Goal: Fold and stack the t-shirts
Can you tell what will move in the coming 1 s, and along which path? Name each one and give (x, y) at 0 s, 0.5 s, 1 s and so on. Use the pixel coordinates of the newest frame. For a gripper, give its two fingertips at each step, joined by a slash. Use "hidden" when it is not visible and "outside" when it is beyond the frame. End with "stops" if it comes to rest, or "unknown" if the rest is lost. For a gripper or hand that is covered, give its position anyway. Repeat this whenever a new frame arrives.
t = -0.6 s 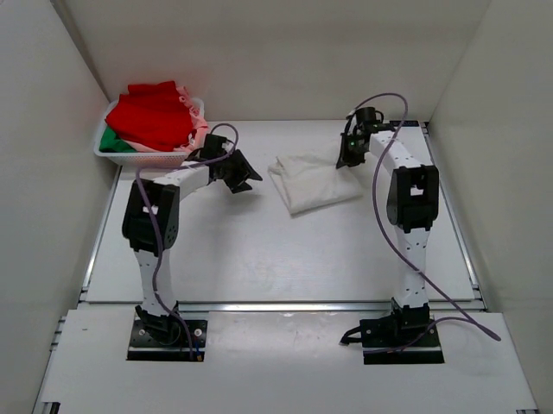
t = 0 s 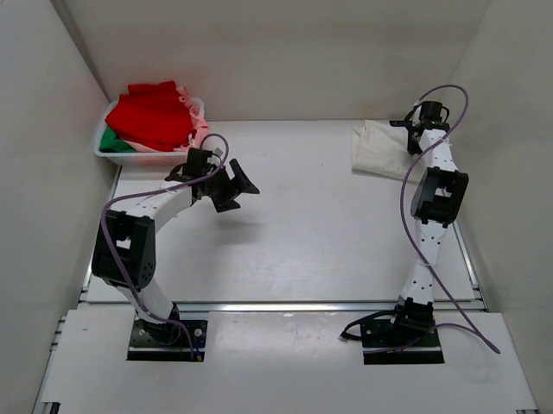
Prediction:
robot's left gripper: (240, 205)/(258, 192) (230, 233)/(250, 222) (243, 312)/(259, 302)
robot's right gripper: (412, 153)/(415, 153) (419, 145)/(447, 143) (390, 131)/(423, 131)

